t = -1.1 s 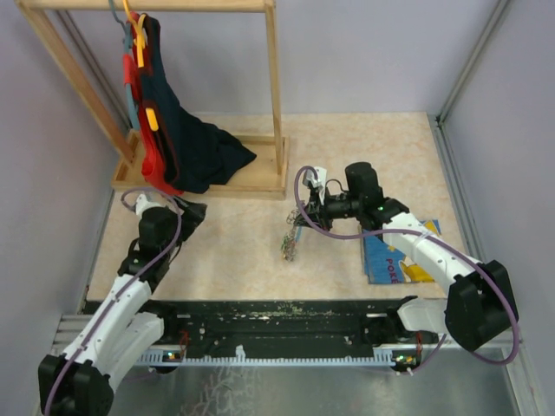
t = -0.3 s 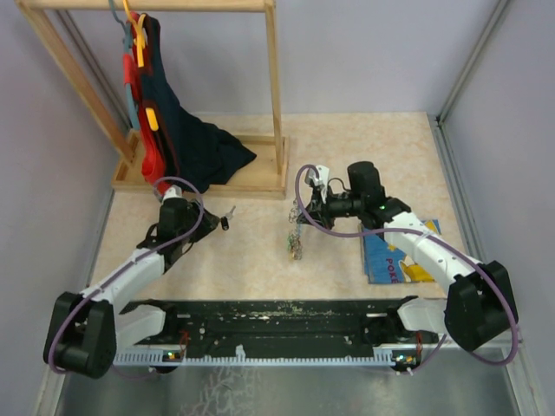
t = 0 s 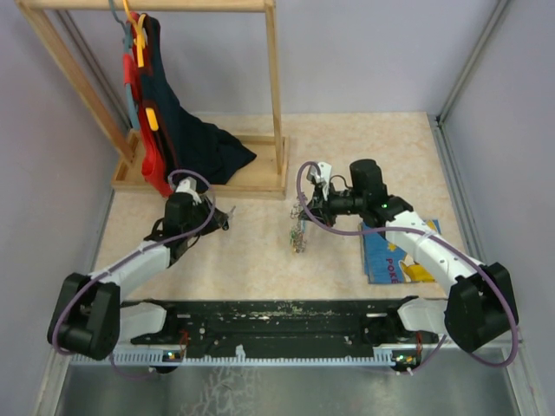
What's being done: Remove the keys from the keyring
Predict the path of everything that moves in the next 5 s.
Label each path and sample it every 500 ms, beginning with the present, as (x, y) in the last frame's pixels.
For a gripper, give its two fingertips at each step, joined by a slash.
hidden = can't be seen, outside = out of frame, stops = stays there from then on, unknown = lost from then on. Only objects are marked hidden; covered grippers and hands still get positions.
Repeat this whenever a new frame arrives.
large keyring with blue handle and colorful keys: (298, 225) (298, 227) (298, 225) (306, 219) (320, 207) (351, 173) (390, 156) (402, 166) (406, 169) stops
key with black tag: (226, 220) (224, 222) (189, 245) (188, 245) hidden hidden hidden hidden (188, 245) stops
robot's left gripper: (221, 218)/(227, 216) (228, 215)/(231, 214) (190, 236)/(196, 230) (199, 212)/(214, 204) (228, 214)/(239, 215) (227, 213)/(239, 215) (228, 213)/(239, 215) (235, 211)/(245, 213) (210, 174)/(229, 184) (194, 160)/(217, 175) (199, 167)/(220, 182)
robot's right gripper: (298, 216)/(299, 215) (299, 215)/(299, 215) (299, 214)/(299, 214) (306, 208)/(307, 208) (321, 193)/(321, 193) (358, 151)/(358, 151) (402, 145)/(402, 145) (400, 182)/(413, 177) (396, 144)/(427, 128) (398, 121)/(426, 114) (385, 138)/(404, 131)

